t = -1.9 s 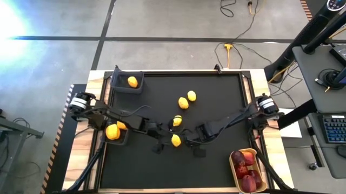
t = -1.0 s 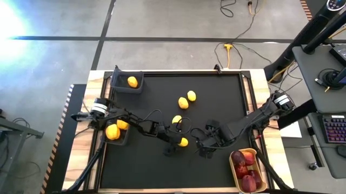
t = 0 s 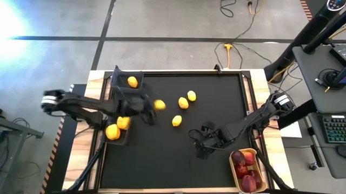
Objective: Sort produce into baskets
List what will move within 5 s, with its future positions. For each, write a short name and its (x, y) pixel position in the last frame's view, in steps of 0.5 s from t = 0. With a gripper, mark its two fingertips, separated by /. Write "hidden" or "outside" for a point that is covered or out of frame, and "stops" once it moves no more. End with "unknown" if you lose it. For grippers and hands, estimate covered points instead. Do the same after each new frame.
yellow lemon: (158, 105) (145, 97) (132, 88) hidden (126, 86) stops
yellow lemon: (177, 121) (177, 121) (177, 121) (177, 121) (177, 121) (177, 120) (176, 120) (168, 111) (142, 85) hidden hidden
left gripper: (157, 110)/(159, 100) (146, 100)/(144, 93) (135, 90)/(130, 85) (140, 93)/(136, 85) (160, 116)/(159, 104) (172, 127)/(170, 116) (176, 125)/(174, 116) (169, 116)/(167, 107) (144, 89)/(140, 81) (128, 76)/(121, 71) (126, 79)/(117, 76)
right gripper: (195, 155)/(193, 144) (190, 148)/(189, 137) (186, 141)/(184, 130) (184, 138)/(182, 127) (186, 136)/(185, 126) (187, 134)/(186, 124) stops

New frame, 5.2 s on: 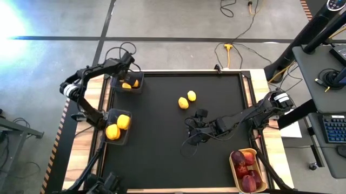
orange-yellow lemon: (183, 103) (183, 103) (183, 103) (183, 103) (183, 105) (182, 106) (162, 96) (148, 89) (137, 83) (127, 77) hidden
left gripper: (125, 80)/(117, 77) (129, 81)/(116, 76) (147, 88)/(141, 81) (169, 97)/(171, 89) (179, 106)/(186, 99) (181, 110)/(186, 102) (160, 100)/(165, 92) (148, 92)/(149, 85) (140, 85)/(135, 79) (131, 77)/(122, 73) (157, 86)/(153, 77)
right gripper: (188, 133)/(187, 123) (191, 132)/(191, 122) (196, 131)/(197, 121) (201, 131)/(203, 120) (203, 130)/(205, 119) stops

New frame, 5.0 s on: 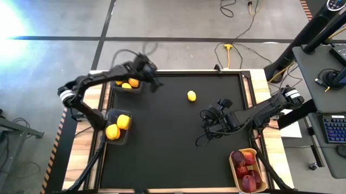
pale yellow lemon: (191, 96) (191, 96) (191, 96) (192, 96) (192, 96) (192, 96) (190, 96) (184, 96) (166, 94) (145, 88) (123, 83)
left gripper: (157, 86)/(153, 77) (186, 97)/(184, 87) (192, 100)/(189, 90) (194, 99)/(189, 92) (196, 98)/(188, 94) (196, 98)/(187, 95) (195, 97)/(186, 95) (189, 97)/(179, 95) (171, 95)/(162, 93) (149, 91)/(141, 87) (127, 86)/(121, 80)
right gripper: (202, 127)/(203, 117) (202, 127)/(203, 117) (202, 127)/(203, 117) (203, 130)/(204, 120) (204, 133)/(206, 124) (205, 136)/(207, 126) (206, 138)/(208, 129) (206, 138)/(208, 128) (206, 135)/(207, 125) stops

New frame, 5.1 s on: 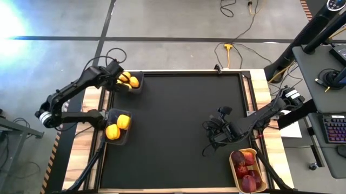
pale yellow lemon: (119, 82) (129, 83) (133, 85) (134, 86) hidden (135, 87) stops
left gripper: (122, 85)/(117, 79) (131, 85)/(125, 80) (136, 85)/(128, 81) (141, 89)/(132, 83) (146, 103)/(141, 93) (141, 116)/(142, 105) (135, 119)/(137, 107) (133, 120)/(134, 108) (134, 123)/(135, 111) (135, 126)/(138, 114) (139, 120)/(139, 109)
right gripper: (207, 133)/(208, 123) (207, 133)/(208, 123) (207, 133)/(208, 123) (202, 132)/(203, 124) (193, 125)/(194, 121) (196, 114)/(196, 113) (210, 116)/(210, 115) (216, 120)/(216, 118) (217, 120)/(217, 119) stops

